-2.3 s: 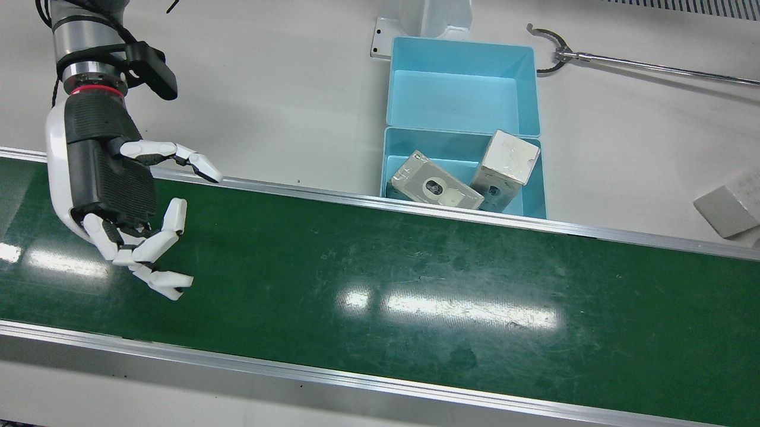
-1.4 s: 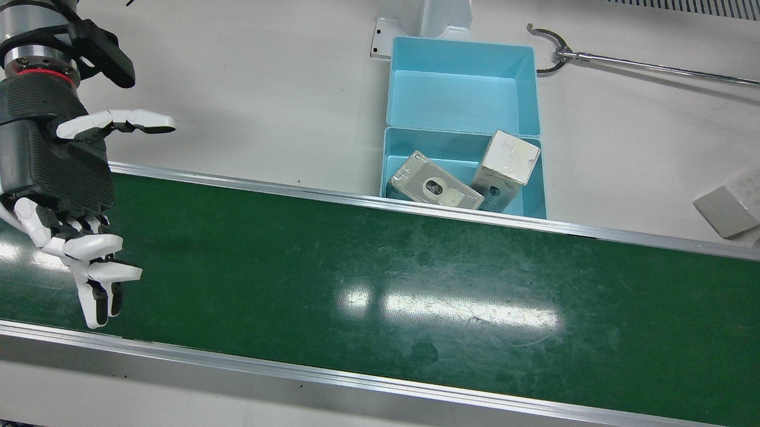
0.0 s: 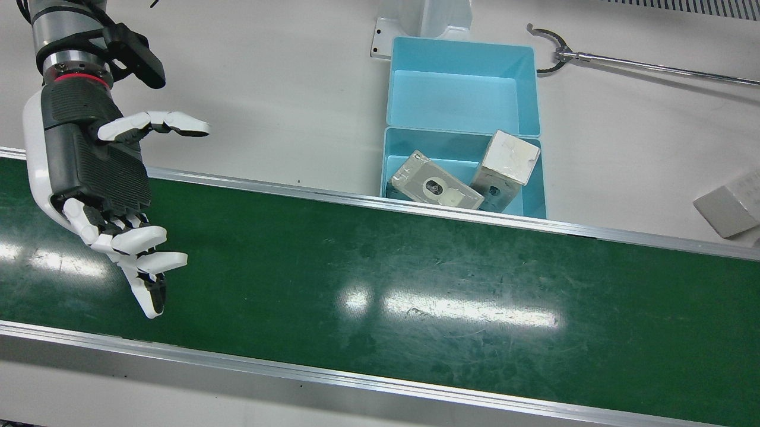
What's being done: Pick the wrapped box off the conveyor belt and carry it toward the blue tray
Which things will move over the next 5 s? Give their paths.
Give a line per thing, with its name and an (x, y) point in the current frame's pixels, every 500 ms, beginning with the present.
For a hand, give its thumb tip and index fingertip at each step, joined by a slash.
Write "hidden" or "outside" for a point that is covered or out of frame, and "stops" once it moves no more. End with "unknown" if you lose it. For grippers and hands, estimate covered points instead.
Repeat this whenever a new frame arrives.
plastic-wrapped white box: hidden hidden hidden hidden hidden hidden (753, 333) (745, 330) (738, 326) (733, 321) (726, 317)
five-fingered robot hand: (209, 128)/(165, 234) (219, 152)/(184, 216) (237, 168)/(207, 214) (266, 172)/(236, 237) (278, 170)/(250, 243) (279, 164)/(254, 239) (274, 167)/(251, 243) (263, 179)/(237, 255) (258, 167)/(225, 254) (256, 157)/(223, 274) (253, 152)/(224, 273)

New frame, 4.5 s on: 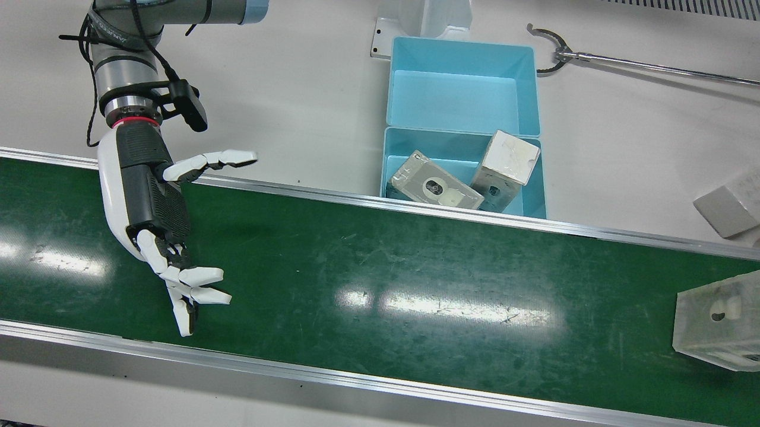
plastic-wrapped white box: (733, 321) (726, 317) (710, 312) (690, 308) (667, 304) (643, 300) (619, 297) (595, 294) (570, 291) (544, 286) (517, 282)
five-fingered robot hand: (256, 157)/(223, 274) (253, 152)/(224, 273) (253, 174)/(222, 270) (238, 198)/(208, 247) (220, 212)/(189, 217) (226, 207)/(186, 217) (233, 202)/(182, 216) (236, 206)/(189, 216) (237, 215)/(204, 217) (253, 197)/(221, 248) (269, 180)/(239, 280)

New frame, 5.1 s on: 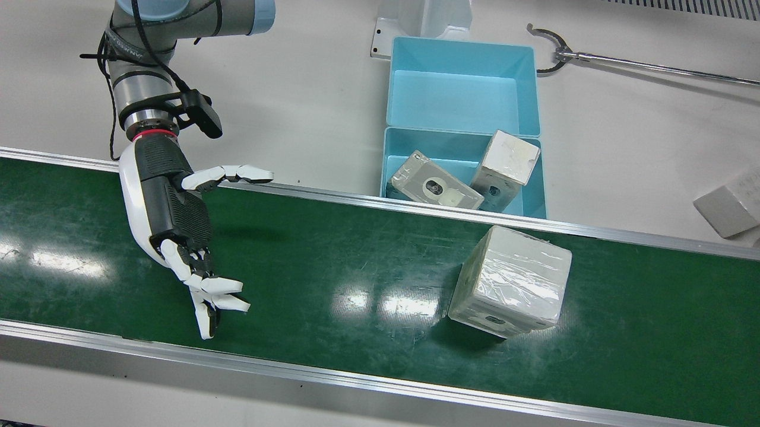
plastic-wrapped white box: (512, 281) (486, 278) (460, 274) (434, 271) (407, 267) (381, 264) (355, 260) (328, 257) (305, 253) (289, 247) (277, 206)
five-fingered robot hand: (272, 177)/(242, 286) (286, 187)/(259, 292) (299, 196)/(273, 296) (303, 195)/(278, 294) (307, 195)/(283, 291) (310, 195)/(288, 289) (311, 195)/(289, 288) (313, 195)/(290, 288) (312, 194)/(290, 284) (303, 188)/(288, 271) (268, 150)/(264, 230)

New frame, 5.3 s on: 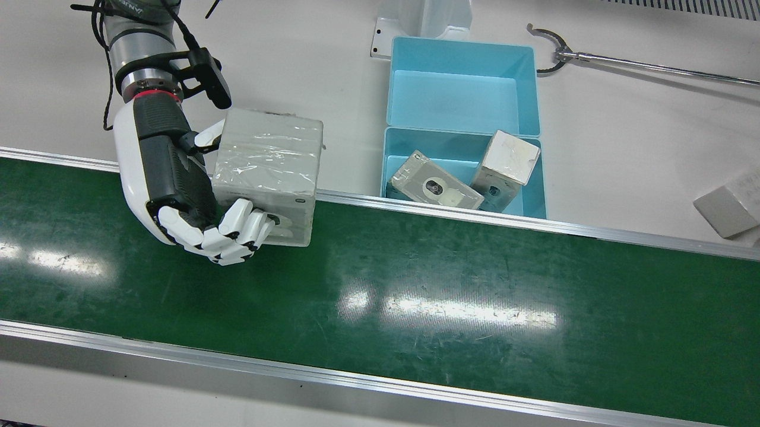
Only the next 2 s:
plastic-wrapped white box: (270, 177) (327, 144) (384, 111) (435, 93) (459, 132)
five-fingered robot hand: (243, 122)/(246, 202) (301, 95)/(309, 170) (358, 67)/(372, 138) (412, 48)/(430, 117) (453, 60)/(466, 138)

